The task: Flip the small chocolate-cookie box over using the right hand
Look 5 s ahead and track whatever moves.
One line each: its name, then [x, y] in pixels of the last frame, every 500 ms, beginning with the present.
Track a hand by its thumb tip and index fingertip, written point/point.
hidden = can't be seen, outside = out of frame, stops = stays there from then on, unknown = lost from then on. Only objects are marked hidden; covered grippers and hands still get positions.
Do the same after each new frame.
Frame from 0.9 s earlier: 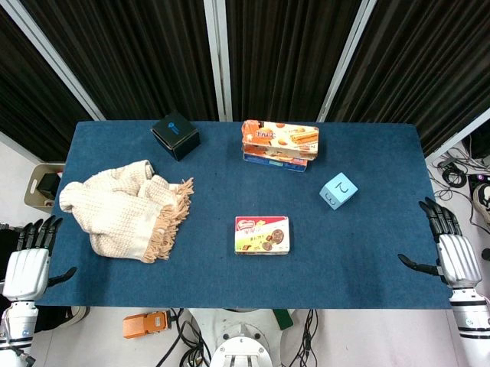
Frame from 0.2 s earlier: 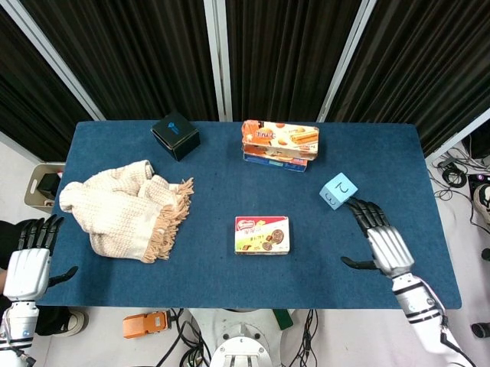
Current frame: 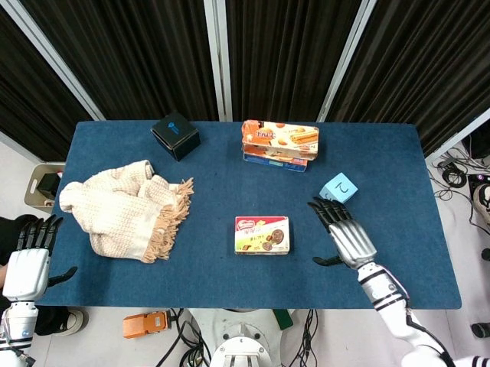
small red and yellow chocolate-cookie box: [262, 236] [262, 236] [262, 236] [260, 229] [266, 216] [268, 215] [277, 218] [281, 218] [281, 218] [281, 219] [274, 218]
right robot hand: [313, 258]/[308, 203] [256, 263]/[243, 212] [245, 258]/[234, 209] [240, 245]/[236, 205] [251, 231]/[252, 188] [258, 229]/[261, 184] [275, 235]/[279, 183] [294, 240]/[292, 182] [296, 242]/[285, 185] [285, 239]/[274, 194] [272, 232]/[266, 197]

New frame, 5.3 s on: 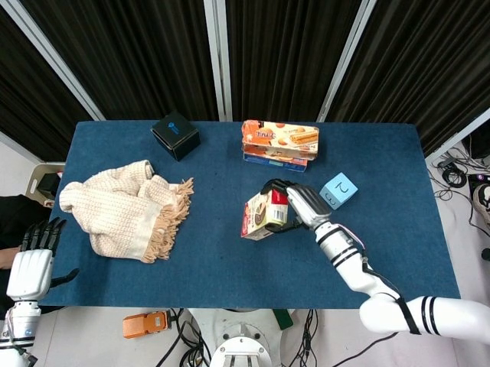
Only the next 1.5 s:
right robot hand: [267, 228]/[262, 192] [269, 228]/[267, 190] [272, 242]/[273, 192] [309, 245]/[305, 193]

